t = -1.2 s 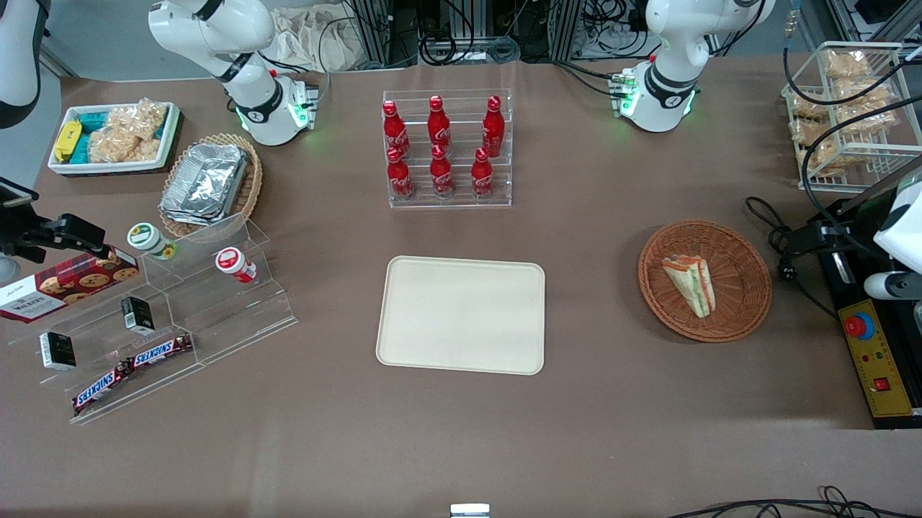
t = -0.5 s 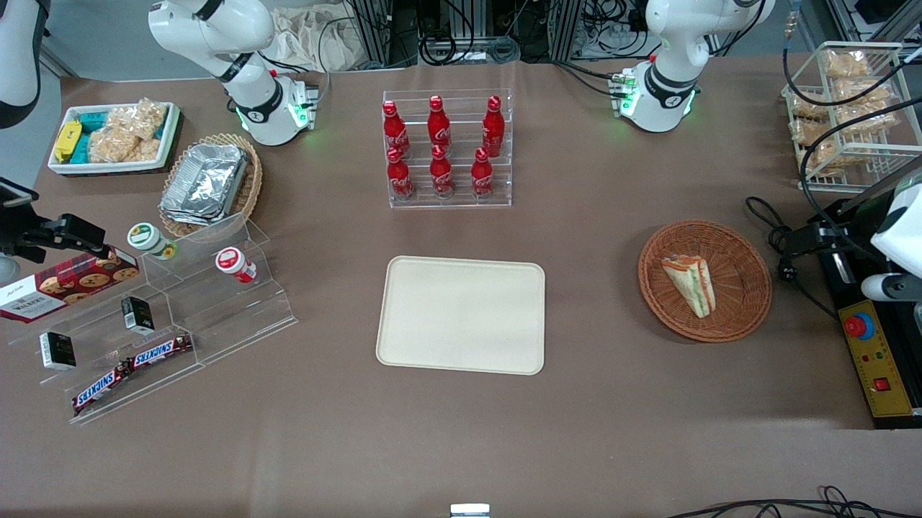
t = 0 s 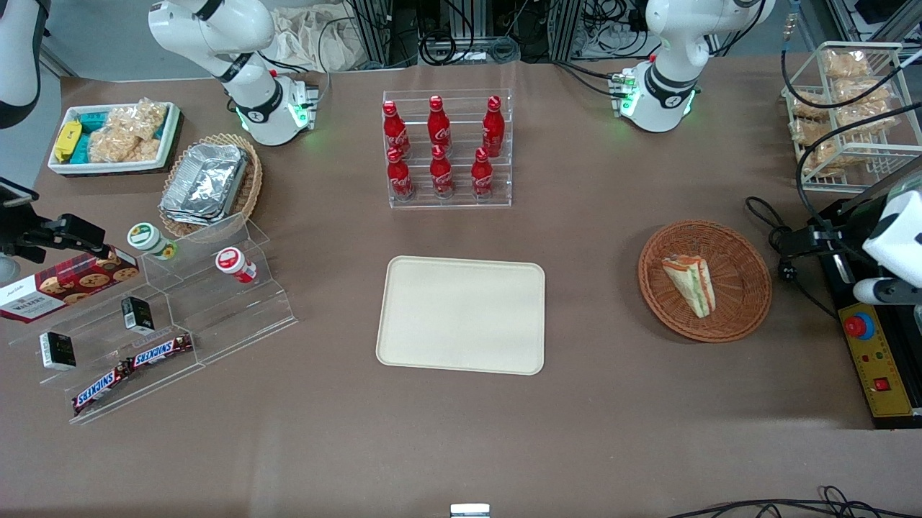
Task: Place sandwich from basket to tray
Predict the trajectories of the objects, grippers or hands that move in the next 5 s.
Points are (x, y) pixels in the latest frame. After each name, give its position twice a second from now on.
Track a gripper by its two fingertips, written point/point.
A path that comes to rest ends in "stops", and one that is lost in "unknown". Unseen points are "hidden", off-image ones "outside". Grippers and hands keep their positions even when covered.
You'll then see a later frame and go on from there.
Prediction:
wrapped triangular sandwich: (690, 283) (690, 283) (690, 283) (690, 283) (690, 283) (695, 282) (703, 279) (749, 290) (676, 293) hidden hidden
gripper: (784, 258)/(844, 257) (742, 268)/(794, 266) (693, 285)/(736, 277) (682, 287)/(721, 274) (675, 295)/(709, 279) (683, 290)/(701, 281) (699, 282)/(706, 279) (747, 292)/(757, 288) (674, 295)/(683, 293) (589, 306)/(596, 305) (542, 313)/(549, 313)

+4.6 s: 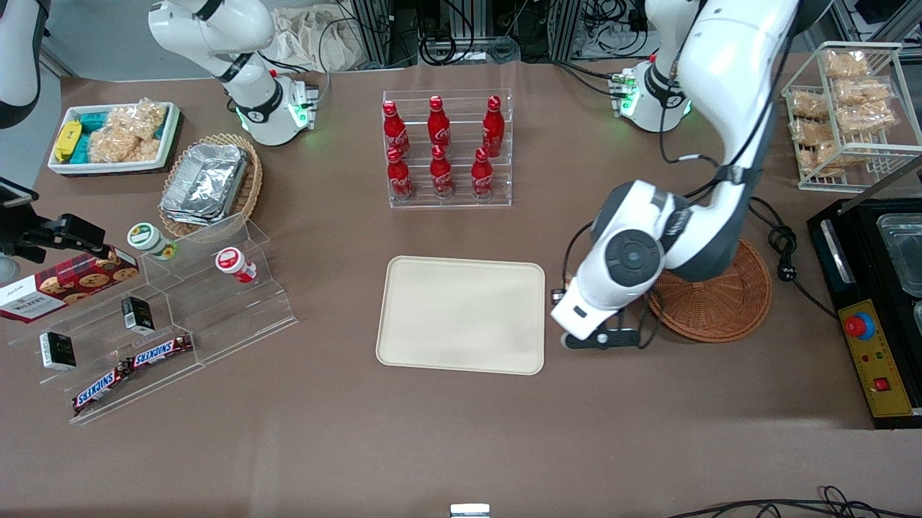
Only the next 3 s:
gripper: (575, 309)/(582, 309) (534, 313)/(540, 313) (511, 315)/(525, 315) (504, 313)/(543, 313) (566, 312)/(612, 308) (695, 257)/(751, 258) (755, 258)/(814, 258)

